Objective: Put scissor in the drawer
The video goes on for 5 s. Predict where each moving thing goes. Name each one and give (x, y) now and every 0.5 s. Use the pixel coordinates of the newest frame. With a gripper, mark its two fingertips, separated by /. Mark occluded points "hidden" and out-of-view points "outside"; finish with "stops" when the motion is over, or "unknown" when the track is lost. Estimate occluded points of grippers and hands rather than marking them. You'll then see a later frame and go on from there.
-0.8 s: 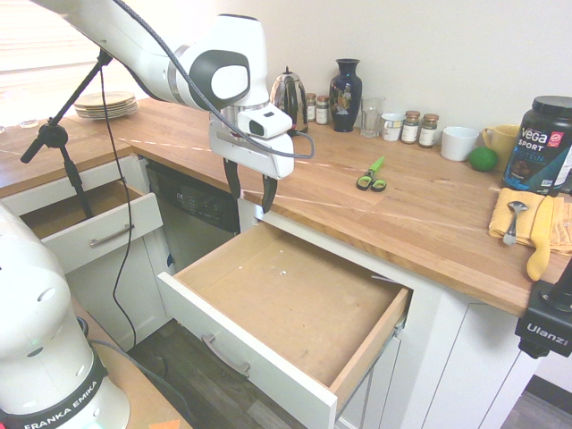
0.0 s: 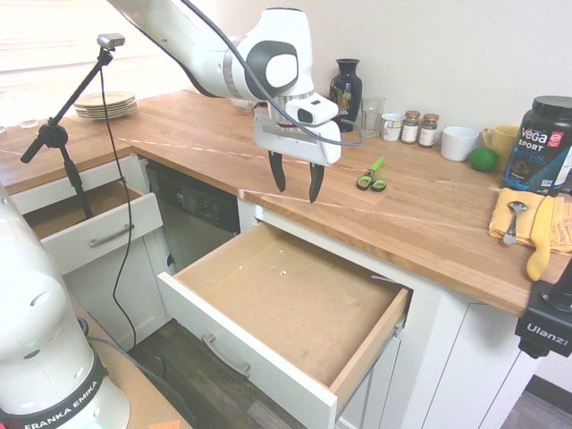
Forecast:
gripper: (313, 199)/(285, 189) (339, 197)/(312, 187) (367, 189)/(341, 181) (384, 179)/(358, 172) (387, 172)/(361, 166) (386, 175)/(360, 169) (385, 176)/(359, 170) (382, 177)/(362, 172) (378, 174)/(368, 172) (376, 173)/(375, 172) (379, 161)/(377, 161)

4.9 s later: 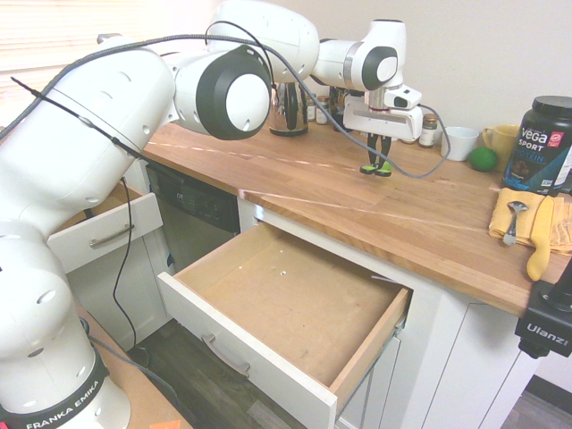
green and black scissors: (378, 167) (370, 161) (362, 155) (340, 167) (318, 182) (292, 202) (283, 240) (280, 275) (287, 288) (290, 297) (291, 298)
gripper: (379, 164)/(377, 163) (377, 157)/(375, 156) (365, 151)/(363, 151) (341, 169)/(339, 168) (320, 177)/(318, 177) (299, 194)/(298, 193) (281, 226)/(279, 225) (285, 269)/(283, 268) (294, 277)/(293, 276) (296, 286)/(294, 285) (296, 288)/(294, 287)

